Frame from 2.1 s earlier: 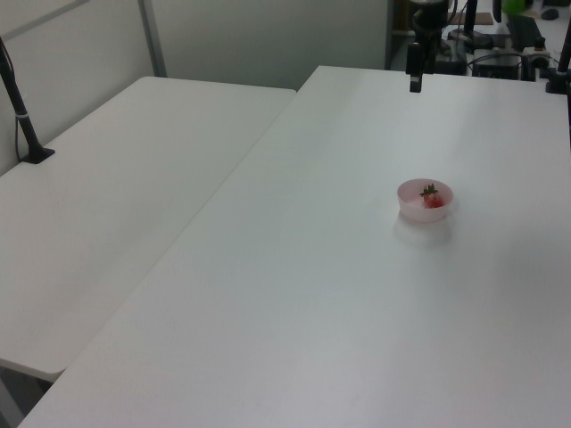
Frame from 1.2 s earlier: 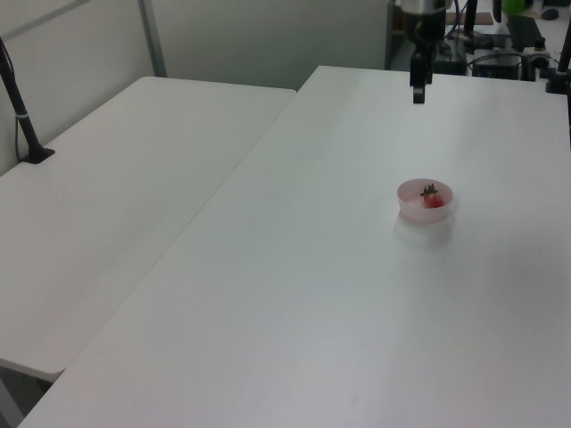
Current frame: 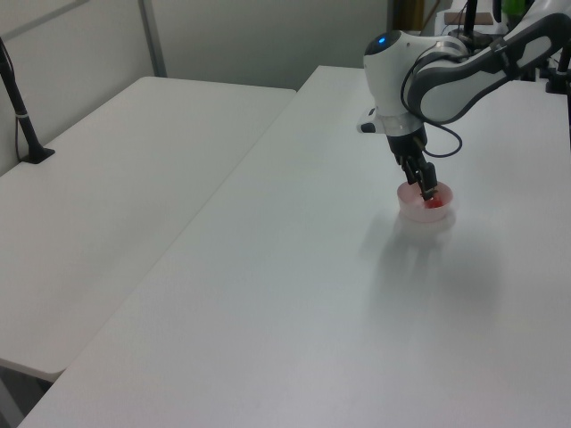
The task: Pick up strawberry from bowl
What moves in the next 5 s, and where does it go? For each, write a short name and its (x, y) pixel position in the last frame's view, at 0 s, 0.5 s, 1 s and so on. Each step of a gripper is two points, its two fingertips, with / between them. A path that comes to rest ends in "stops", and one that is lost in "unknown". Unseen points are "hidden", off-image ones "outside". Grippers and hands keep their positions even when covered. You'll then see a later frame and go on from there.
red strawberry: (432, 198) (433, 200) (438, 198) (440, 198) (436, 197) (435, 197) (435, 197) (434, 196) (439, 191) (444, 192) (445, 192)
pink bowl: (425, 200) (425, 201) (427, 199) (430, 199) (431, 199) (431, 199) (431, 198) (430, 198) (429, 193) (437, 193) (439, 193)
gripper: (413, 184)/(428, 198) (416, 195)/(430, 209) (420, 201)/(430, 210) (422, 203)/(428, 209) (417, 190)/(421, 194) (414, 182)/(430, 197) (420, 189)/(438, 202) (422, 188)/(440, 199) (426, 188)/(438, 196) (429, 191)/(435, 195) (431, 193)/(435, 196)

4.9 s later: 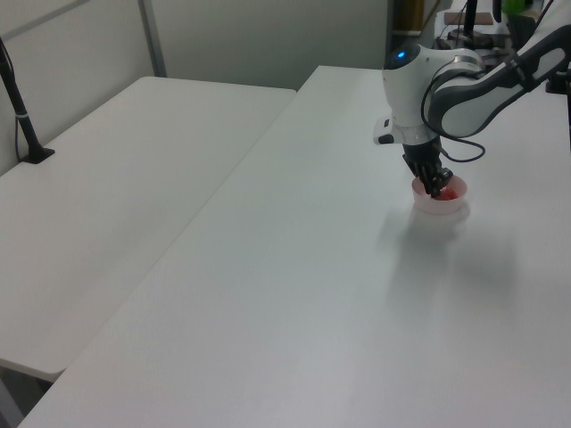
red strawberry: (445, 193) (444, 192) (444, 192) (444, 192) (444, 192) (444, 192) (440, 186) (434, 176) (438, 149) (464, 117) (470, 120)
gripper: (430, 193)/(436, 197) (431, 192)/(432, 193) (419, 174)/(429, 182) (424, 178)/(434, 184) (433, 177)/(442, 182) (439, 182)/(439, 182) (439, 181)/(440, 182) (438, 165)/(438, 165) (438, 136)/(438, 136) (472, 97)/(472, 97) (475, 111)/(475, 111)

